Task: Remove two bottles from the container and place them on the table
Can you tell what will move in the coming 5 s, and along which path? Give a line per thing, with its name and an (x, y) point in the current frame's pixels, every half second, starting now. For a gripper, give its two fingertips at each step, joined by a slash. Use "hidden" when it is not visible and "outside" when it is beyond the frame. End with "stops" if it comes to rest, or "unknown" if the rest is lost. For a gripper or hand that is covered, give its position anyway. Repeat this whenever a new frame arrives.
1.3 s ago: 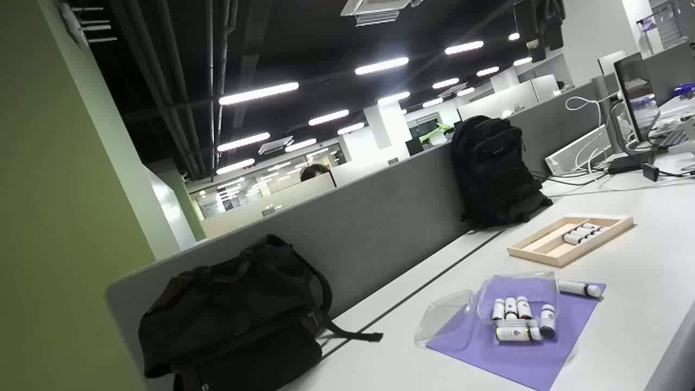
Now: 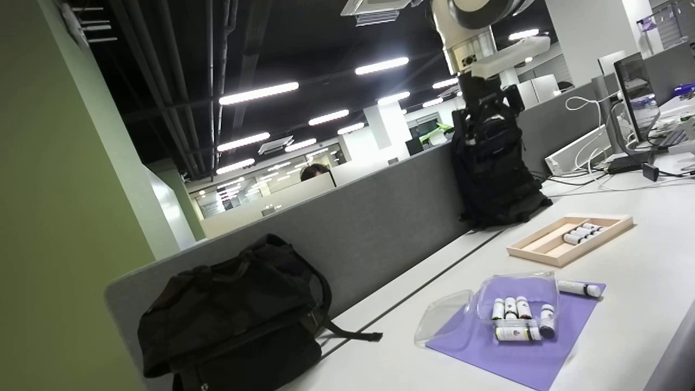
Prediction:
small white bottle with dark cap: (510, 308) (510, 308) (510, 308) (510, 308) (510, 308) (510, 308) (511, 308) (518, 308) (520, 306) (514, 282) (531, 264)
small white bottle with dark cap: (523, 308) (523, 308) (523, 308) (523, 308) (523, 308) (523, 308) (524, 308) (531, 308) (533, 306) (526, 281) (541, 261)
gripper: (511, 137)/(479, 153) (507, 151)/(473, 167) (505, 167)/(468, 181) (519, 230)/(478, 239) (553, 280)/(509, 290) (543, 292)/(499, 298) (546, 298)/(504, 303) (540, 302)/(509, 307) (539, 304)/(513, 308) (529, 281)/(503, 287) (555, 240)/(535, 251)

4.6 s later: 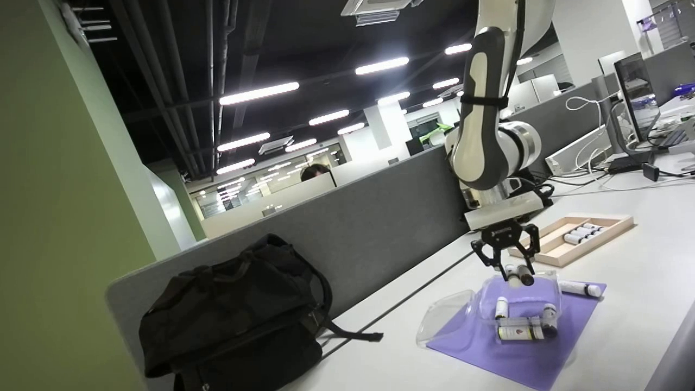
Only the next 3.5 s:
small white bottle with dark cap: (513, 276) (536, 261) (559, 247) (567, 243) (563, 259) (566, 270) (571, 270) (574, 269)
small white bottle with dark cap: (525, 275) (546, 258) (567, 241) (574, 237) (571, 253) (574, 264) (579, 265) (582, 265)
gripper: (530, 272)/(504, 278) (563, 237)/(545, 249) (570, 231)/(561, 246) (565, 232)/(557, 247) (556, 250)/(549, 263) (560, 266)/(552, 277) (563, 260)/(552, 275) (563, 241)/(550, 258)

